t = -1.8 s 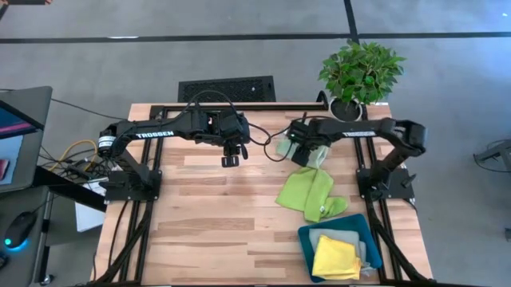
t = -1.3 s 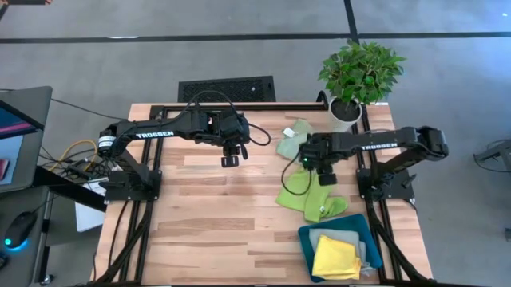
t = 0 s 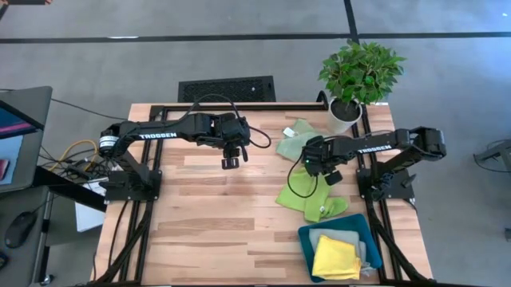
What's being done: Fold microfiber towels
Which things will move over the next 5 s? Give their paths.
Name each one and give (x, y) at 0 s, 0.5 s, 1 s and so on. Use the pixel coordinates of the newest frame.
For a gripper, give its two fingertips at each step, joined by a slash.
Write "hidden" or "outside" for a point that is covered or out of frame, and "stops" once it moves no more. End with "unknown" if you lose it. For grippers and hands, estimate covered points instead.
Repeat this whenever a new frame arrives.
pale green towel: (303, 144) (303, 144) (303, 142) (301, 140) (305, 152) (311, 185) (321, 213) (329, 231) (331, 241) (333, 249) (334, 250)
robot's left gripper: (238, 140)/(239, 149) (239, 140)/(239, 149) (239, 140)/(239, 149) (239, 140)/(239, 148) (239, 140)/(239, 149) (239, 140)/(239, 149) (242, 147)/(242, 156) (245, 154)/(244, 163) (250, 172)/(247, 181) stops
robot's right gripper: (321, 165)/(317, 158) (320, 165)/(317, 158) (319, 162)/(317, 156) (316, 155)/(316, 154) (323, 156)/(323, 156) (328, 192)/(328, 192) (345, 224)/(345, 223) (347, 255)/(347, 255) (356, 269)/(356, 268) (346, 271)/(347, 268) (341, 274)/(343, 265)

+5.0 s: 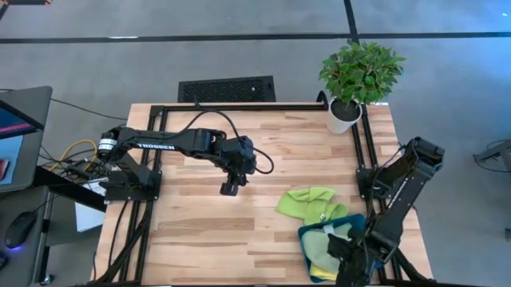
lime green towel: (311, 205) (311, 205) (311, 205) (311, 205) (311, 205) (311, 205) (311, 205) (311, 205) (311, 205) (306, 202) (285, 191)
robot's left gripper: (251, 172)/(248, 181) (256, 171)/(254, 181) (277, 186)/(274, 195) (297, 191)/(295, 199) (299, 193)/(297, 201) (302, 191)/(300, 199) (300, 194)/(298, 202) (300, 192)/(299, 199) (299, 197)/(299, 197) (293, 188)/(293, 188) (275, 171)/(275, 171)
robot's right gripper: (341, 274)/(343, 265) (349, 279)/(352, 266) (339, 264)/(340, 250) (339, 256)/(340, 242) (338, 251)/(339, 236) (337, 251)/(339, 237) (336, 250)/(338, 236) (336, 250)/(338, 236) (336, 250)/(338, 236) (333, 246)/(333, 231) (315, 222)/(317, 208)

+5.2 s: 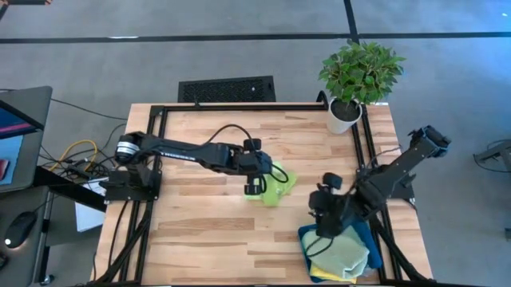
pale green towel: (335, 251) (335, 251) (335, 253) (328, 255) (321, 256) (314, 258) stops
lime green towel: (272, 183) (269, 183) (269, 183) (269, 183) (269, 183) (269, 183) (268, 181) (266, 180) (265, 178) (263, 176) (261, 176)
teal plastic basket: (339, 248) (339, 248) (338, 249) (332, 253) (327, 257) (321, 261) stops
yellow towel: (335, 261) (335, 261) (331, 264) (322, 264) (313, 264) (304, 264) stops
robot's left gripper: (265, 168)/(265, 168) (263, 168)/(263, 168) (262, 167)/(262, 167) (262, 167)/(262, 167) (262, 167)/(262, 167) (260, 168)/(260, 168) (257, 167)/(257, 167) (258, 163)/(258, 163) (263, 157)/(263, 157) (260, 158)/(260, 158) (259, 163)/(259, 163)
robot's right gripper: (310, 213)/(311, 199) (287, 214)/(284, 201) (279, 218)/(276, 206) (283, 211)/(279, 200) (286, 209)/(283, 197) (277, 223)/(275, 209) (277, 210)/(273, 198) (269, 203)/(265, 191) (270, 198)/(266, 187) (278, 178)/(279, 165) (273, 172)/(276, 160)

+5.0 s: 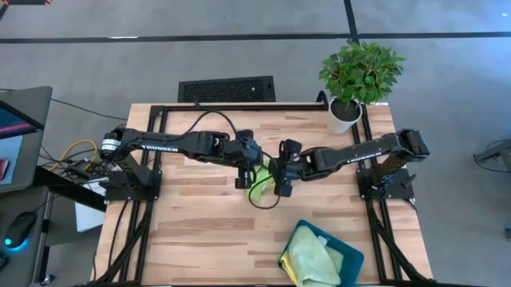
lime green towel: (261, 176) (260, 174) (248, 163) (251, 163) (251, 167) (249, 166) (249, 155) (249, 149) (249, 151) stops
robot's left gripper: (259, 163)/(259, 163) (259, 155)/(259, 155) (256, 147)/(256, 147) (253, 142)/(253, 142) (253, 143)/(253, 143) (253, 139)/(253, 139) (255, 130)/(255, 130) (254, 127)/(254, 127) stops
robot's right gripper: (273, 172)/(276, 160) (274, 167)/(277, 155) (273, 172)/(275, 159) (272, 170)/(273, 158) (265, 179)/(264, 166) (264, 186)/(261, 174) (263, 186)/(262, 174) (257, 177)/(258, 164) (250, 178)/(250, 166) (248, 181)/(247, 174) (247, 180)/(247, 175)

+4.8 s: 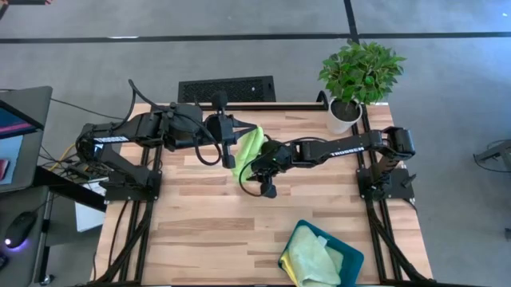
lime green towel: (250, 155) (251, 155) (251, 154) (250, 157) (254, 167) (261, 174) (263, 173) (262, 166) (263, 167) (264, 174) (265, 174)
robot's left gripper: (257, 126)/(257, 126) (259, 128)/(259, 128) (260, 127)/(260, 127) (242, 125)/(242, 125) (228, 141)/(228, 141) (227, 167)/(227, 167) (231, 176)/(231, 176) (231, 152)/(231, 152) (227, 161)/(227, 161) (227, 167)/(228, 169) (227, 172)/(229, 178)
robot's right gripper: (247, 180)/(247, 176) (244, 180)/(243, 172) (244, 176)/(244, 176) (263, 191)/(263, 191) (282, 187)/(282, 187) (299, 172)/(299, 172) (298, 158)/(298, 158) (297, 148)/(297, 148) (300, 162)/(300, 161) (299, 174)/(300, 166) (297, 187)/(295, 176)

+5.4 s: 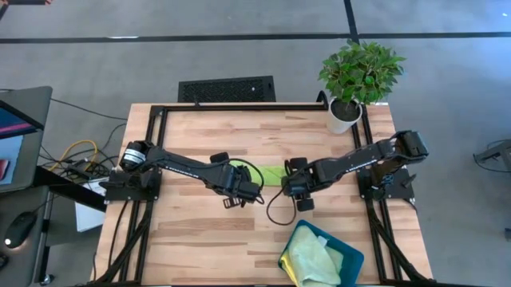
robot's left gripper: (227, 175)/(228, 181) (227, 174)/(229, 180) (227, 174)/(229, 180) (236, 174)/(238, 180) (252, 179)/(250, 184) (240, 164)/(240, 169) (238, 156)/(239, 160) (239, 164)/(241, 168) stops
robot's right gripper: (294, 191)/(292, 181) (293, 186)/(292, 177) (293, 183)/(293, 180) (294, 184)/(294, 184) (301, 187)/(301, 187) (304, 186)/(304, 185) (304, 181)/(304, 181) stops

